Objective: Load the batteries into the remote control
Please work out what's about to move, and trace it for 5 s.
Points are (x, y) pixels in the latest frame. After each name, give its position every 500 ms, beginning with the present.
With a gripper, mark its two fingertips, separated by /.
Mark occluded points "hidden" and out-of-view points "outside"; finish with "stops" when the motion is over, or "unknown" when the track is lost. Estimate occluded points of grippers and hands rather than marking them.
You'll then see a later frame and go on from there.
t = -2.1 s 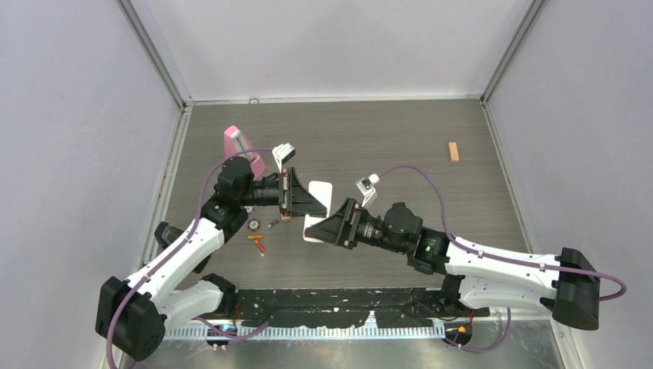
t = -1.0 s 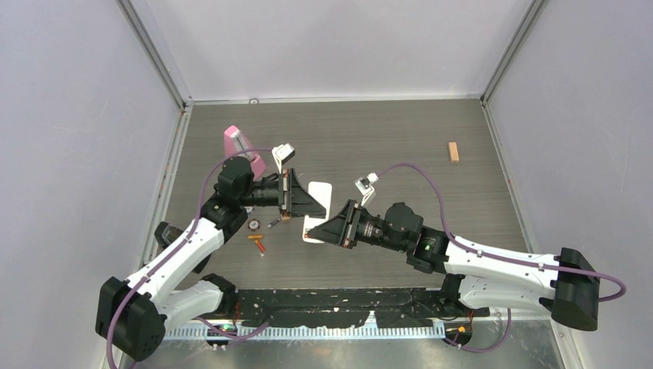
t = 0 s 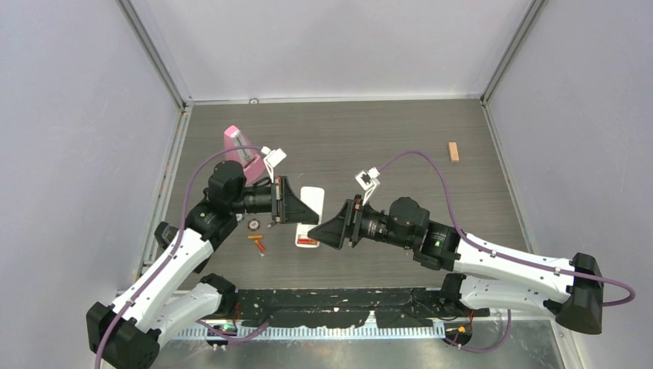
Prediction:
white remote control: (310, 217) (309, 215) (307, 212) (306, 212) (308, 210) (300, 209) (262, 194) (228, 202) (205, 208) (191, 210) (190, 210)
orange-red battery: (307, 242) (308, 240) (308, 239) (309, 239) (314, 237) (307, 234) (275, 214) (244, 219) (225, 223) (212, 224) (210, 224)
robot's left gripper: (317, 216)/(318, 216) (319, 211)/(319, 211) (316, 209)/(315, 209) (312, 209)/(312, 210) (311, 209)/(311, 211) (311, 205)/(311, 205) (253, 186)/(257, 185) (213, 197)/(219, 195) (200, 201)/(206, 199) (190, 200)/(196, 198) (189, 200)/(195, 199)
robot's right gripper: (309, 233)/(319, 227) (304, 236)/(308, 232) (303, 231)/(306, 227) (305, 226)/(307, 225) (307, 229)/(308, 227) (305, 231)/(310, 223) (314, 217)/(324, 214) (271, 233)/(282, 226) (258, 238)/(262, 231) stops

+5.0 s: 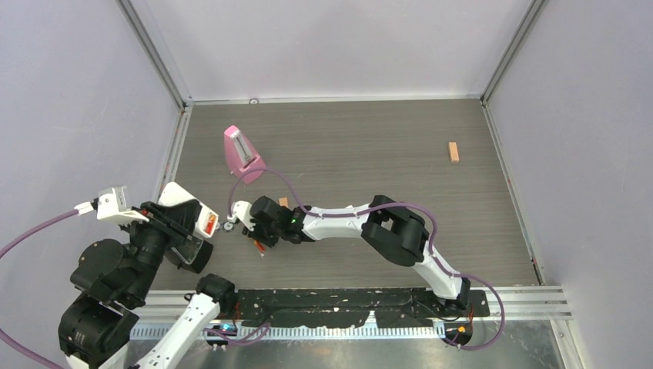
white remote control: (190, 210) (200, 211) (242, 213) (293, 217) (312, 223) (315, 226) (316, 228) stops
orange-red battery: (210, 224) (220, 226) (256, 232) (300, 238) (316, 244) (317, 249) hidden hidden hidden hidden hidden
orange battery: hidden hidden (296, 231) (334, 220) hidden hidden hidden hidden hidden hidden hidden
robot's left gripper: (189, 200)/(195, 199) (192, 201)/(198, 199) (240, 205)/(245, 204) (300, 210)/(303, 210) (317, 217)/(318, 216) (322, 221)/(322, 220) (322, 223)/(323, 222) stops
robot's right gripper: (259, 240)/(261, 234) (264, 237)/(266, 234) (298, 236)/(300, 233) (340, 224)/(342, 221) (345, 231)/(347, 227) (338, 238)/(339, 234) (330, 249)/(330, 245) (328, 250)/(329, 246) (326, 252)/(327, 249) stops

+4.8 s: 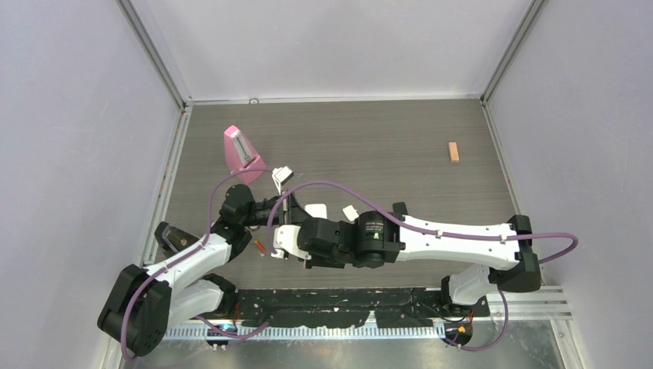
white remote control: (317, 231) (318, 230) (318, 228) (317, 219) (314, 207) (312, 198) (311, 196) (311, 196) (312, 198) (311, 200) (310, 205)
orange-red battery: hidden hidden hidden (322, 240) (323, 228) (323, 218) (321, 215) (320, 216) (321, 219) (321, 222) (319, 226)
orange battery: hidden hidden hidden (321, 235) (321, 224) (321, 213) (319, 212) (318, 213) (319, 215) (319, 218) (317, 222)
robot's left gripper: (324, 228)/(324, 227) (324, 225)/(325, 224) (326, 224)/(326, 223) (324, 217)/(324, 216) (317, 197)/(316, 196) (317, 190)/(315, 188) (316, 188)/(314, 186) (316, 186)/(314, 184) (319, 188)/(317, 185) (317, 190)/(316, 188) (315, 196)/(315, 194)
robot's right gripper: (324, 252)/(324, 248) (323, 253)/(325, 242) (324, 253)/(330, 226) (343, 216)/(365, 207) (331, 203)/(341, 213) (328, 205)/(330, 211) (326, 205)/(328, 209) (324, 206)/(325, 210) (322, 209)/(323, 212) (323, 208)/(331, 219) (324, 209)/(334, 215)

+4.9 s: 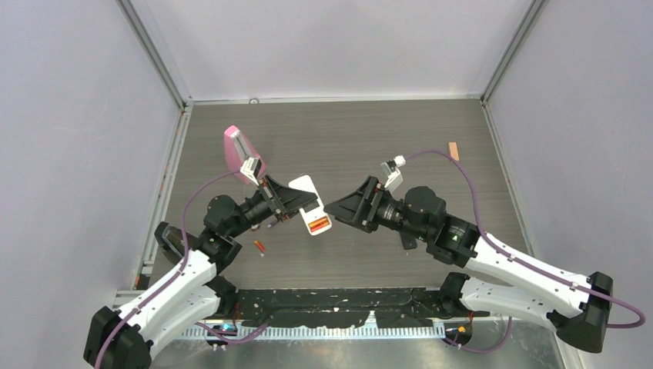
white remote control: (310, 205) (310, 205) (310, 205) (310, 205) (308, 204) (308, 208) (308, 212) (309, 214) (305, 213) (291, 206) (288, 204)
orange-red battery: (319, 226) (319, 226) (319, 226) (319, 226) (318, 226) (318, 229) (319, 234) (320, 235) (317, 231) (307, 217) (304, 213)
orange battery: (317, 222) (317, 222) (317, 222) (317, 222) (316, 221) (316, 226) (317, 231) (317, 232) (314, 227) (304, 215) (301, 211)
robot's left gripper: (315, 196)/(315, 194) (315, 195)/(315, 193) (315, 195)/(315, 193) (315, 195)/(315, 193) (315, 195)/(315, 192) (315, 193)/(314, 191) (310, 196)/(308, 191) (311, 202)/(310, 201) (305, 199)/(305, 198) (285, 194)/(283, 192) (281, 191)/(280, 189)
robot's right gripper: (325, 209)/(335, 216) (320, 215)/(325, 217) (321, 218)/(324, 219) (316, 216)/(326, 220) (308, 219)/(312, 221) (308, 219)/(310, 220) (310, 226)/(311, 227) (311, 233)/(312, 234) (325, 219)/(334, 220) (338, 204)/(356, 202) (343, 214)/(351, 211)

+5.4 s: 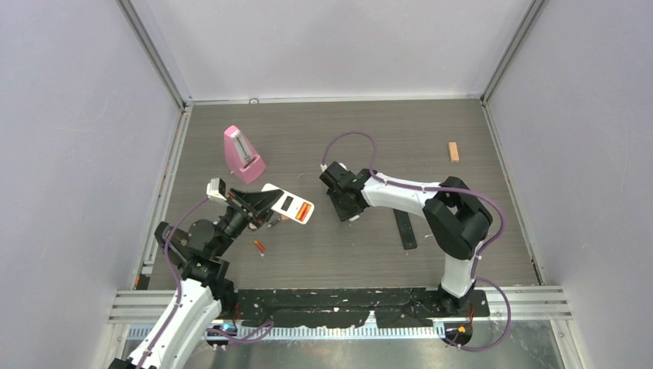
small white battery cover: (350, 213) (350, 213) (350, 210) (326, 187) (306, 184) (299, 186) (299, 189) (301, 190) (303, 196) (305, 202) (306, 201)
robot's right gripper: (345, 218)/(350, 215) (346, 212)/(348, 211) (345, 209)/(346, 209) (327, 183)/(327, 183) (301, 183)/(301, 183) (298, 184)/(298, 184) (297, 187)/(298, 187) (299, 189)/(299, 190) (304, 191)/(305, 192) (309, 195)/(310, 197) (312, 198)/(316, 202)

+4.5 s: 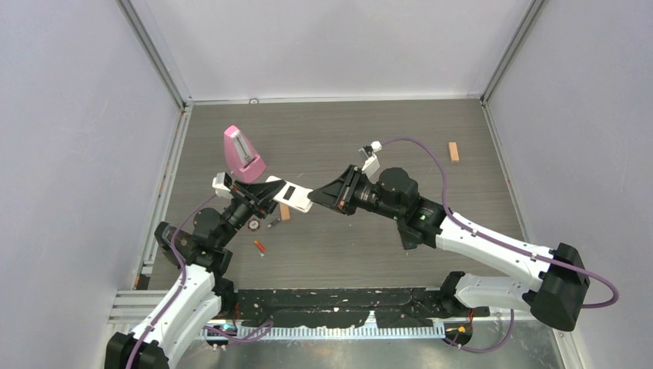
white remote control: (290, 195) (291, 194) (290, 194) (289, 193) (288, 191) (285, 189) (287, 192) (297, 203) (298, 212) stops
small white battery cover: (305, 202) (306, 201) (305, 201) (305, 200) (303, 199) (300, 196) (301, 202) (309, 219) (307, 232) hidden hidden
robot's left gripper: (284, 183)/(282, 180) (285, 183)/(282, 180) (285, 183)/(282, 180) (284, 183)/(282, 180) (284, 181)/(282, 178) (281, 179)/(279, 176) (281, 178)/(280, 175) (294, 189)/(295, 188) (302, 198)/(302, 200) (303, 206)/(303, 208) (302, 208)/(301, 212)
robot's right gripper: (309, 196)/(310, 197) (312, 198)/(316, 202) (308, 196)/(320, 205) (306, 200)/(312, 204) (306, 198)/(309, 201) (302, 196)/(305, 199) (300, 199)/(304, 202) (308, 202)/(322, 206) (314, 230)/(325, 215) (301, 246)/(307, 232) (301, 240)/(303, 237)

